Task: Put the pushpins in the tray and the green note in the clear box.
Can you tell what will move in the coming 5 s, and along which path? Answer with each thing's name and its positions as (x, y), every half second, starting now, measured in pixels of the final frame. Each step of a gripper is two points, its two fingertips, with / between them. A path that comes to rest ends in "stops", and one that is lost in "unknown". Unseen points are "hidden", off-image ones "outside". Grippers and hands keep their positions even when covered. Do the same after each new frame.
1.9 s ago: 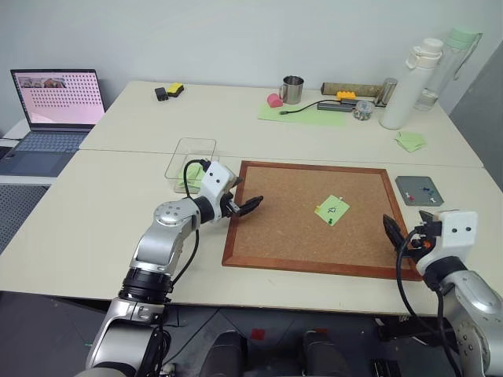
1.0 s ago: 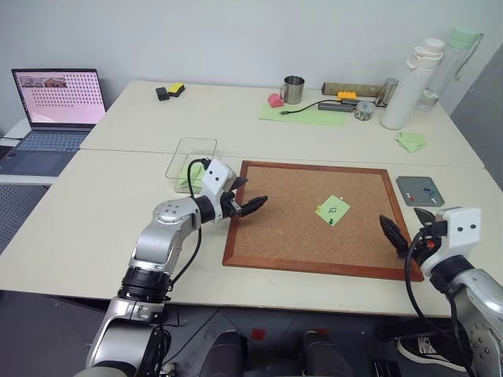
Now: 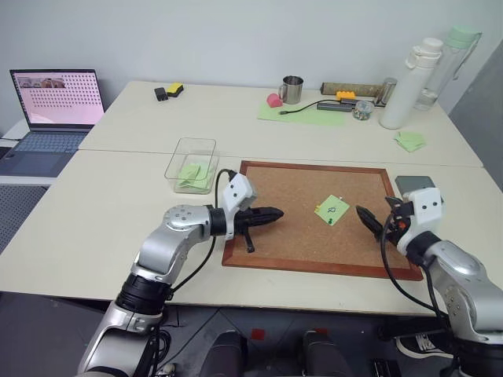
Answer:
white pushpin: (340, 198) (343, 199) (343, 199) hidden hidden hidden hidden hidden hidden (419, 187) (422, 188)
left gripper: (284, 214)/(281, 211) (295, 234)/(292, 231) (294, 233)/(292, 230) (295, 233)/(292, 230) (297, 233)/(294, 230) (295, 233)/(293, 230) (293, 233)/(291, 230) stops
right gripper: (356, 206)/(385, 197) (331, 196)/(355, 190) (333, 197)/(347, 193) (337, 198)/(342, 196) (344, 187)/(347, 185) (362, 180)/(365, 178) (383, 175)/(387, 173) (404, 170)/(408, 167) (374, 189)/(393, 179) (333, 220)/(352, 205) (320, 223)/(333, 214)

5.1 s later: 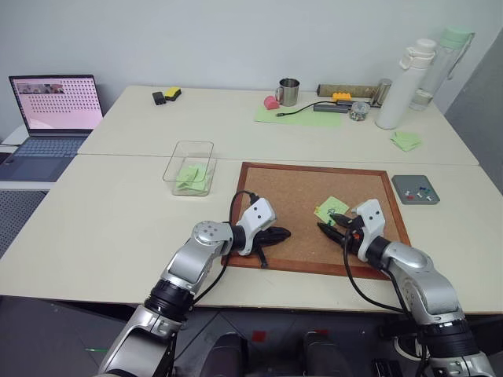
green pushpin: (329, 222) hidden hidden hidden hidden (420, 192) stops
green note: (332, 211) (331, 212) (331, 212) (330, 213) (329, 213) (330, 213) (330, 213) (330, 213) (330, 216) (329, 220) (316, 229)
left gripper: (291, 234)/(288, 231) (290, 234)/(288, 231) (290, 235)/(287, 231) (288, 235)/(286, 232) (287, 236)/(284, 233) (288, 236)/(285, 233) (287, 236)/(284, 233) (287, 236)/(284, 233) (294, 223)/(287, 220) (305, 203)/(291, 197) (314, 182)/(295, 176)
right gripper: (317, 223)/(329, 215) (347, 212)/(355, 206) (382, 198)/(387, 194) (409, 188)/(413, 185) (402, 179)/(420, 176) (308, 204)/(325, 196) (299, 211)/(317, 203) (307, 208)/(313, 205) (308, 209)/(311, 206) stops

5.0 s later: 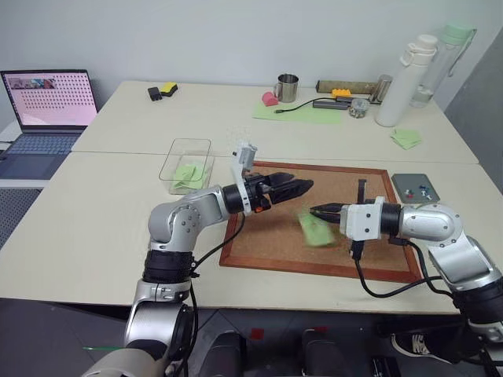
white pushpin: (422, 187) hidden hidden hidden hidden hidden hidden hidden hidden hidden (434, 193)
green pushpin: (424, 192) hidden hidden hidden hidden hidden hidden hidden hidden hidden (435, 199)
yellow pushpin: (313, 212) (311, 192) (309, 171) (306, 173) (303, 175) hidden hidden hidden hidden hidden (429, 197)
green note: (316, 229) (313, 210) (310, 192) (307, 194) (305, 198) (318, 195) (336, 193) (341, 199) (305, 182) (227, 144) (173, 134)
left gripper: (314, 182)/(295, 176) (312, 197)/(295, 185) (311, 212)/(296, 193) (314, 206)/(303, 195) (317, 200)/(314, 198) (330, 198)/(327, 197) (346, 197)/(343, 196) (351, 202)/(348, 201) (315, 185)/(312, 184) (236, 149)/(232, 147) (200, 147)/(192, 141)
right gripper: (310, 212)/(310, 208) (308, 192)/(309, 188) (307, 173)/(308, 168) (303, 174)/(305, 169) (301, 177)/(303, 172) (343, 180)/(345, 176) (395, 184)/(398, 181) (417, 183)/(423, 181) (403, 174)/(417, 170) (354, 178)/(372, 167) (313, 200)/(329, 183)

